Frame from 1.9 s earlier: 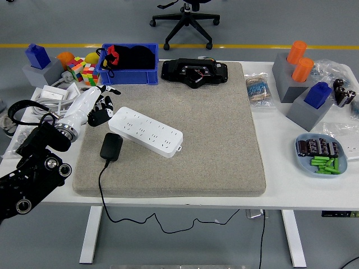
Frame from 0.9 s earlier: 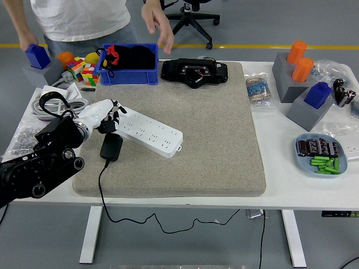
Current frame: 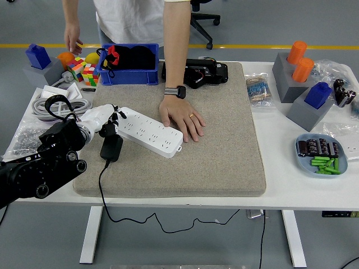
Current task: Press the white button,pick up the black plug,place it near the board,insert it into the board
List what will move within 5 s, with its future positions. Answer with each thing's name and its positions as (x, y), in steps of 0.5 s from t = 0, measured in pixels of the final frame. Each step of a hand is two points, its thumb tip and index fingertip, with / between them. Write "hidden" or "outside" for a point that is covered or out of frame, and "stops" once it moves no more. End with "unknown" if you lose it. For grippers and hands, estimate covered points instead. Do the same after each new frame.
white and black robot hand: (116, 114)/(126, 118) (115, 114)/(126, 118) (115, 115)/(126, 119) (116, 115)/(127, 118) (121, 106)/(133, 107) (128, 122)/(133, 111) (138, 138)/(127, 117) (130, 148)/(112, 124) (124, 154)/(105, 130) (124, 156)/(105, 131) (121, 157)/(105, 135)
human hand on the left: (82, 44)/(79, 54) (90, 56)/(76, 59) (93, 57)/(79, 60) stops

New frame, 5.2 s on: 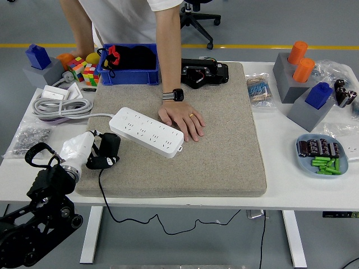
black plug adapter: (109, 147) (118, 142) (118, 138) (117, 136) (117, 129) (121, 127) (125, 125) (124, 125) (122, 128) (120, 130) (119, 131)
white and black robot hand: (119, 158)/(104, 137) (123, 155)/(112, 137) (118, 151)/(112, 132) (118, 149)/(111, 130) (117, 142)/(111, 124) (122, 139)/(114, 122) (126, 137)/(119, 120) (125, 137)/(117, 120) (123, 140)/(115, 123) (121, 142)/(112, 126) (121, 144)/(111, 128)
human hand on the left: (94, 57)/(80, 61) (94, 57)/(80, 61) (94, 57)/(80, 61) (94, 57)/(80, 61) (94, 57)/(80, 61) (94, 57)/(80, 61) (94, 57)/(80, 61) (94, 57)/(79, 60) (98, 51)/(85, 55) (116, 25)/(118, 31) (128, 109)/(110, 122)
human hand on the right: (169, 124)/(187, 141) (169, 124)/(187, 141) (169, 124)/(187, 141) (169, 124)/(187, 141) (169, 124)/(187, 141) (169, 124)/(187, 141) (167, 124)/(187, 141) (165, 126)/(187, 143) (167, 132)/(187, 149) (167, 134)/(185, 151) (165, 134)/(184, 152)

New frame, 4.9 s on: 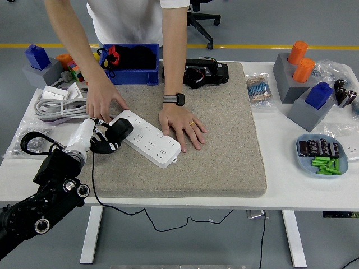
black plug adapter: (119, 131) (120, 132) (121, 132) (121, 132) (121, 132) (121, 132) (121, 131) (124, 128) (126, 127) stops
white and black robot hand: (120, 144)/(111, 127) (123, 146)/(111, 129) (126, 134)/(111, 117) (133, 115)/(112, 95) (133, 134)/(119, 110) (134, 144)/(121, 118) (135, 145)/(122, 119) (140, 144)/(128, 119) (145, 141)/(132, 118) (139, 118)/(129, 95) (104, 85)/(87, 64)
human hand on the left: (128, 109)/(109, 122) (130, 109)/(113, 120) (130, 109)/(113, 119) (125, 108)/(114, 118) (98, 59)/(97, 68) (88, 37)/(85, 44) (92, 46)/(89, 53) (98, 50)/(90, 55) (99, 50)/(91, 55) (104, 36)/(100, 43) outside
human hand on the right: (166, 134)/(184, 152) (162, 132)/(183, 151) (161, 133)/(183, 151) (163, 132)/(183, 151) (164, 132)/(183, 150) (164, 133)/(183, 150) (164, 133)/(184, 151) (164, 133)/(183, 151) (167, 136)/(183, 153) (169, 133)/(185, 147) (186, 113)/(195, 126)

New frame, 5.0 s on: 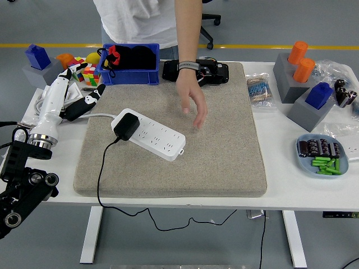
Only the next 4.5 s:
white and black robot hand: (104, 85)/(87, 64) (71, 76)/(50, 59) (58, 67)/(37, 53) (56, 64)/(36, 52) (54, 64)/(35, 54) (48, 64)/(30, 54) (49, 66)/(33, 57) (51, 67)/(35, 59) (51, 66)/(35, 58) (49, 65)/(34, 57)

